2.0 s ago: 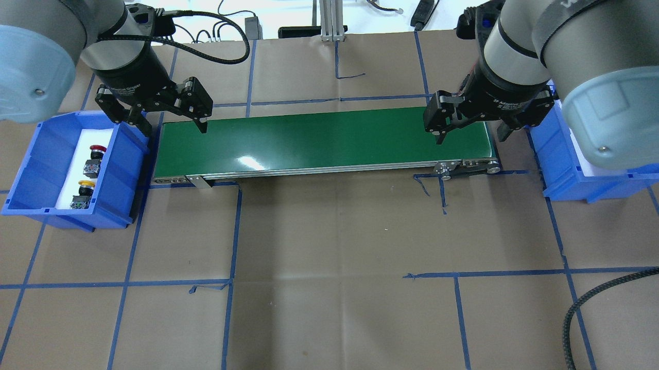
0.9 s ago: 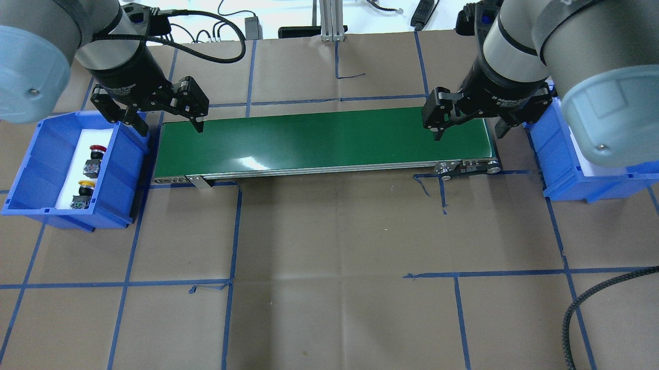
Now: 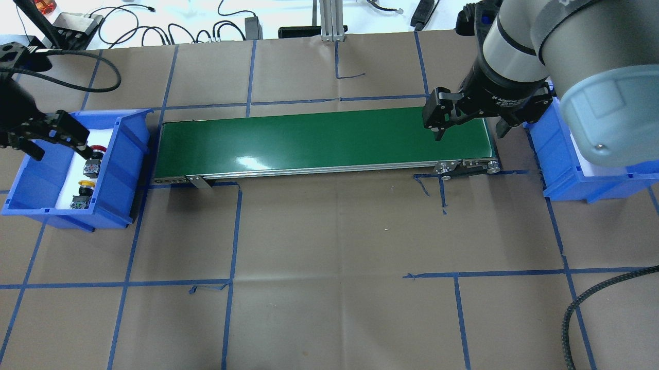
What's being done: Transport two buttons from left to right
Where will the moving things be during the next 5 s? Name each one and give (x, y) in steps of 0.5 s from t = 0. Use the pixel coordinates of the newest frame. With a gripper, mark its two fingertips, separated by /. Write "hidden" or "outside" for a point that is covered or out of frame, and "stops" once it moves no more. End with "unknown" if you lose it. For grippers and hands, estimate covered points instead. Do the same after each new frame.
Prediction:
yellow-capped push button: (83, 194) (83, 194) (83, 194) (83, 194) (83, 194) (82, 194) (74, 189) (51, 173) (84, 151) (123, 128) (176, 124)
robot's left gripper: (47, 155)/(92, 153) (14, 171)/(56, 170) (33, 173)/(72, 173) (57, 184)/(93, 184) (63, 196)/(98, 195) (67, 200)/(99, 198) (76, 197)/(91, 196) (48, 177)/(65, 177) (41, 150)/(59, 150) (107, 129)/(125, 127) (172, 131)/(189, 128)

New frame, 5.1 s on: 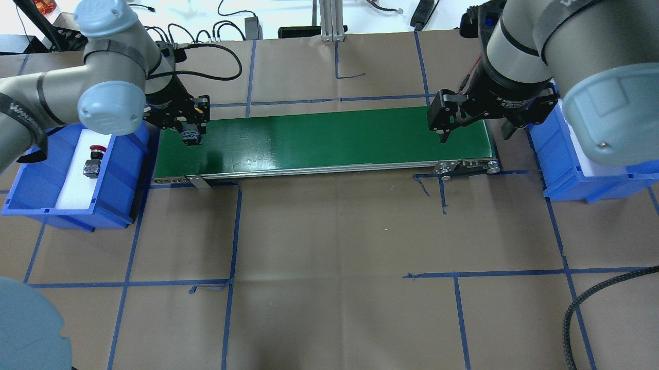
yellow-capped push button: (192, 126) (206, 137) (215, 139) (222, 139) (231, 138) (239, 138) (248, 137) (256, 137) (266, 136) (274, 135) (283, 135)
robot's left gripper: (184, 132)/(201, 129) (202, 144)/(218, 141) (200, 140)/(219, 137) (178, 123)/(216, 117) (148, 104)/(192, 97) (94, 109)/(137, 104) (35, 126)/(75, 124) (40, 135)/(78, 133) (56, 144)/(92, 142) (71, 154)/(105, 152) (78, 161)/(112, 160)

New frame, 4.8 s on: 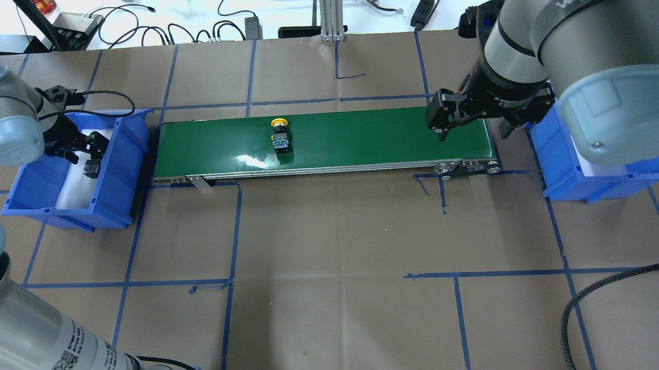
yellow-capped push button: (280, 135) (289, 135) (298, 134) (307, 134) (315, 134) (326, 132) (335, 132) (345, 132) (355, 131) (364, 130) (374, 129)
red-capped push button: (95, 161) (95, 161) (90, 158) (74, 142) (53, 117) (120, 106) (170, 118) (180, 130) (188, 140) (198, 142) (207, 142)
robot's left gripper: (77, 159)/(111, 158) (80, 161)/(110, 160) (85, 157)/(100, 156) (66, 141)/(81, 141) (47, 114)/(63, 114) (118, 101)/(135, 101) (165, 115)/(182, 114) (175, 128)/(191, 127) (182, 138)/(197, 137) (173, 133)/(202, 131) (153, 111)/(193, 108)
robot's right gripper: (443, 136)/(500, 133) (443, 136)/(500, 133) (444, 135)/(500, 132) (444, 134)/(501, 132) (444, 134)/(501, 131) (444, 135)/(501, 132) (444, 138)/(500, 135) (443, 140)/(500, 137) (441, 141)/(496, 138) (436, 138)/(490, 135) (427, 122)/(476, 120)

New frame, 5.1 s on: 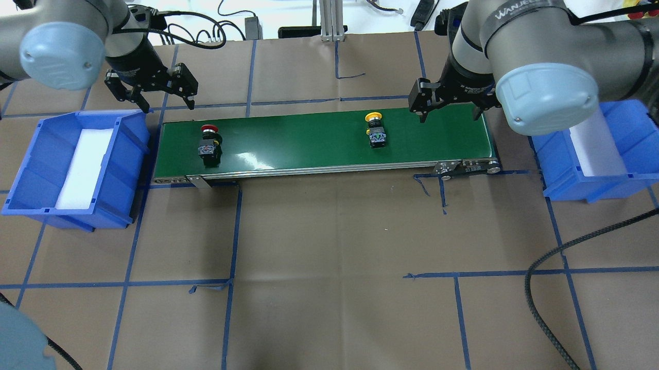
yellow-capped push button: (376, 129) (386, 129) (396, 128) (405, 128) (415, 127) (424, 127) (456, 107) (570, 82) (611, 106) (602, 138) (590, 155)
red-capped push button: (209, 142) (219, 141) (229, 141) (239, 140) (248, 140) (257, 139) (267, 139) (276, 138) (285, 137) (294, 137) (303, 136)
robot's left gripper: (149, 109)/(190, 105) (158, 115)/(206, 110) (163, 126)/(213, 122) (152, 134)/(203, 129) stops
robot's right gripper: (424, 117)/(472, 115) (411, 104)/(454, 103) (395, 102)/(434, 103) (396, 122)/(435, 123) (406, 130)/(444, 129) (411, 136)/(440, 134) (448, 116)/(465, 115) (557, 89)/(578, 87) (619, 117)/(639, 113) (596, 150)/(614, 147) (587, 164)/(604, 162)

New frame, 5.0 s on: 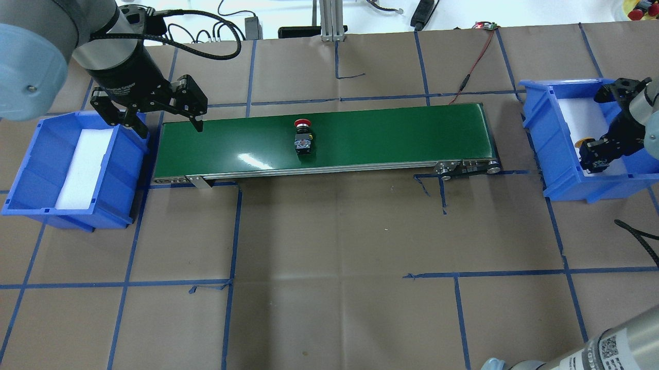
red-capped push button: (303, 136) (313, 135) (322, 134) (331, 134) (341, 133) (351, 133) (360, 132) (370, 132) (379, 131) (388, 131) (397, 130)
robot's right gripper: (587, 164)/(604, 162) (583, 166)/(607, 163) (583, 159)/(622, 153) (613, 111)/(658, 104) (619, 79)/outside (547, 78)/(598, 81) (483, 75)/(533, 76) (447, 93)/(492, 92) (438, 110)/(481, 108) (434, 118)/(474, 117) (433, 118)/(472, 117)

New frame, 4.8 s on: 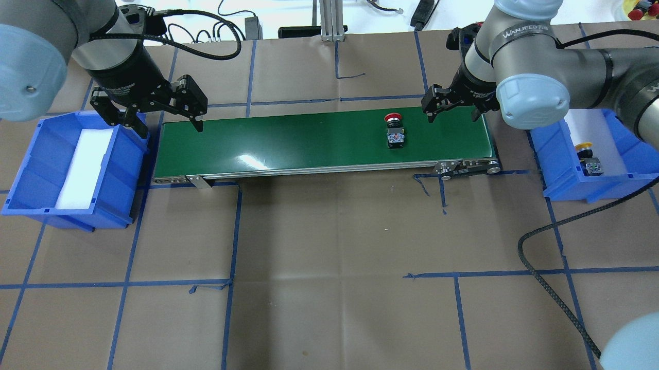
red-capped push button: (394, 131) (403, 130) (412, 129) (422, 128) (431, 128) (438, 126) (456, 112) (513, 82) (611, 64) (595, 91) (582, 110)
robot's right gripper: (433, 118)/(473, 117) (432, 119)/(472, 118) (430, 122)/(469, 122) (426, 122)/(464, 122) (422, 127)/(459, 127) (425, 128)/(455, 128) (441, 113)/(457, 112) (512, 70)/(530, 68) (603, 59)/(621, 57) (591, 90)/(607, 89) (577, 105)/(592, 104)

